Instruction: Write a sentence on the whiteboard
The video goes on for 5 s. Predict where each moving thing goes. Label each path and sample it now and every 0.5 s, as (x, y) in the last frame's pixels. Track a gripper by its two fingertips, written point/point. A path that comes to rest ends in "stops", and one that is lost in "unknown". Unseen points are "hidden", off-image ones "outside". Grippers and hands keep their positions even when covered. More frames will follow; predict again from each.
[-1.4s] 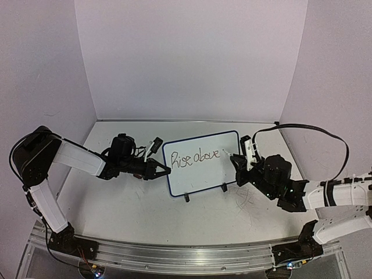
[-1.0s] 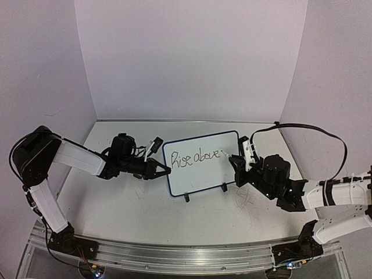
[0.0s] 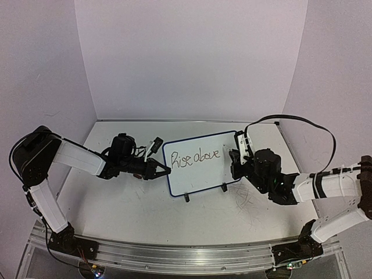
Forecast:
white marker: (231, 152) (232, 151) (233, 151) (233, 152) (232, 155) (231, 156) (231, 156) (231, 157) (232, 160) (235, 156) (235, 153)
right gripper: (229, 153)/(232, 150) (230, 153)/(233, 150) (231, 152)/(234, 150) (232, 153)/(234, 150) (230, 156)/(233, 153) (229, 157)/(232, 154) (229, 157)/(232, 155) (229, 158)/(232, 155) (230, 161)/(233, 158) (233, 157)/(236, 154) (232, 153)/(235, 150)

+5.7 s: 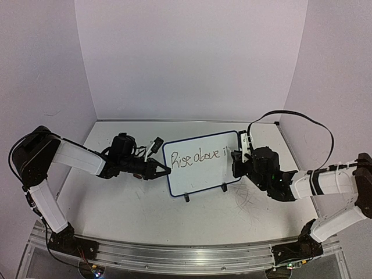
white marker: (233, 153) (234, 155) (235, 158) (236, 160) (234, 159) (233, 156) (234, 156) (233, 155) (218, 164) (197, 178) (186, 185)
right gripper: (231, 154)/(234, 151) (232, 156)/(235, 153) (233, 159)/(236, 156) (234, 161)/(236, 158) (232, 160)/(235, 157) (230, 157)/(233, 154) (231, 156)/(234, 153) (231, 156)/(234, 153) (216, 166)/(218, 162) (195, 180)/(197, 176) (183, 187)/(185, 183)

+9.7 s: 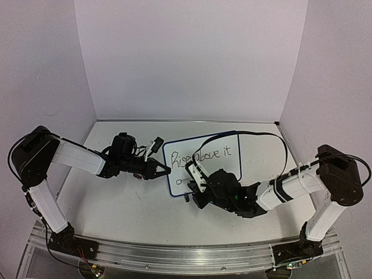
right gripper: (187, 184)/(189, 181) (187, 183)/(190, 180) (188, 185)/(190, 181) (188, 186)/(191, 182) (189, 187)/(192, 183) (194, 183)/(197, 179) (192, 182)/(194, 178) (190, 182)/(192, 178) (191, 184)/(193, 181) stops

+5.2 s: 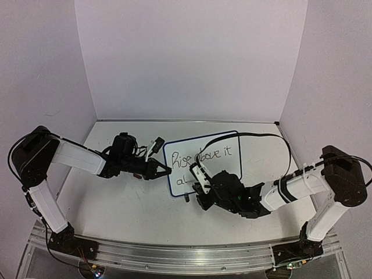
white marker: (195, 185) (196, 180) (196, 179) (196, 180) (197, 182) (197, 184) (199, 185) (203, 182) (200, 183) (199, 184) (211, 171)
right gripper: (192, 187)/(194, 183) (193, 182)/(196, 179) (193, 180)/(195, 176) (193, 181)/(196, 178) (194, 183)/(196, 180) (194, 185)/(196, 182) (197, 187)/(199, 183) (200, 184)/(203, 180) (197, 185)/(199, 181) (196, 185)/(198, 182) (208, 173)/(211, 169)

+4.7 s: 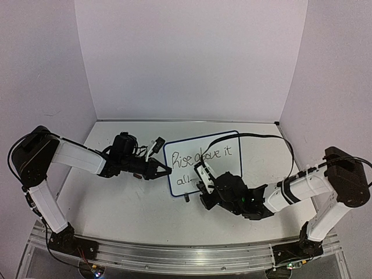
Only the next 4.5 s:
white marker: (199, 184) (221, 160) (224, 158) (225, 157) (227, 157) (226, 157) (226, 158) (211, 162) (163, 160) (143, 144)
red marker cap: (137, 176) (137, 176) (137, 176) (137, 176) (137, 176) (137, 176) (136, 176) (130, 168) (124, 135) (125, 120)
left gripper: (171, 169)/(171, 172) (169, 166)/(168, 170) (160, 169)/(157, 172) (150, 172)/(145, 175) (141, 174)/(134, 177) (140, 175)/(134, 177) (138, 176)/(134, 177) (131, 167)/(128, 169) (123, 130)/(122, 135) (123, 115)/(123, 120)
right gripper: (196, 185)/(199, 181) (218, 162)/(221, 158) (221, 159)/(224, 156) (222, 158)/(226, 155) (224, 158)/(227, 154) (223, 159)/(226, 155) (222, 159)/(226, 156) (207, 163)/(211, 160) (159, 161)/(163, 157) (140, 145)/(144, 141)

